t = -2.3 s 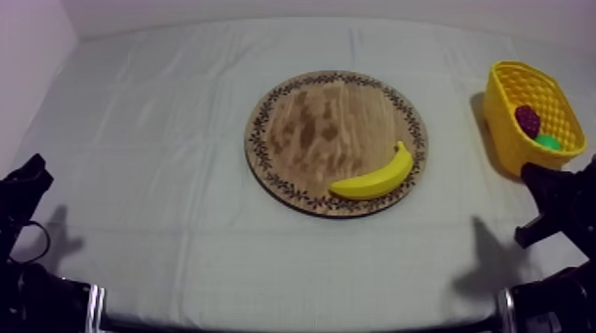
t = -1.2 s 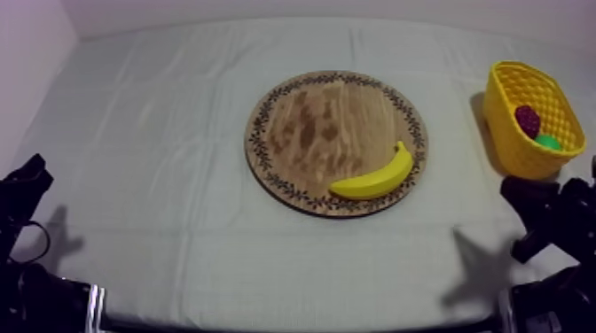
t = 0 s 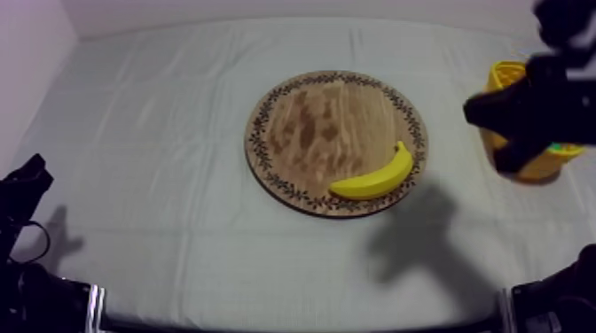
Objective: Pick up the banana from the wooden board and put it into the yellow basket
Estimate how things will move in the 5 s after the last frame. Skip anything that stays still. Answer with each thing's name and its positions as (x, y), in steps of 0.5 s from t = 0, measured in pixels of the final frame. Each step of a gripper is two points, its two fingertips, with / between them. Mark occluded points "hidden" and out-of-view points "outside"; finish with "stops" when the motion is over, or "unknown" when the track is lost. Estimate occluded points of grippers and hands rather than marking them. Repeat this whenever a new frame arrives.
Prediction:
yellow banana: (376, 180) (376, 180) (376, 180) (376, 180) (376, 180) (376, 180) (376, 180) (376, 180) hidden hidden (356, 72)
robot's right gripper: (469, 104)/(469, 104) (418, 51)/(418, 51) (420, 58)/(420, 58) (422, 61)/(420, 55) (429, 88)/(402, 15) (410, 132)/(388, 61) (401, 174)/(381, 114) (396, 193)/(379, 137) (381, 194)/(369, 151) (378, 183)/(373, 161) (370, 129)/(365, 105)

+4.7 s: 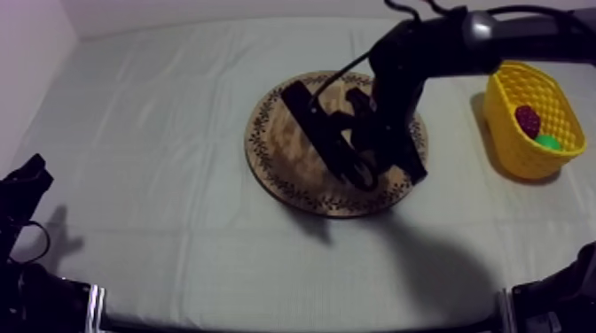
yellow banana: hidden (356, 72) (348, 24) (395, 17) (485, 20) (558, 39) (569, 78) (551, 109) (541, 119) hidden hidden
robot's right gripper: (377, 168)/(371, 146) (369, 90)/(363, 65) (367, 38)/(363, 10) (384, 22)/outside (471, 13)/(487, 2) (551, 31)/(568, 28) (553, 59)/(570, 57) (536, 102)/(553, 101) (522, 103)/(562, 102) (542, 91)/(567, 89) (565, 96)/(575, 95)

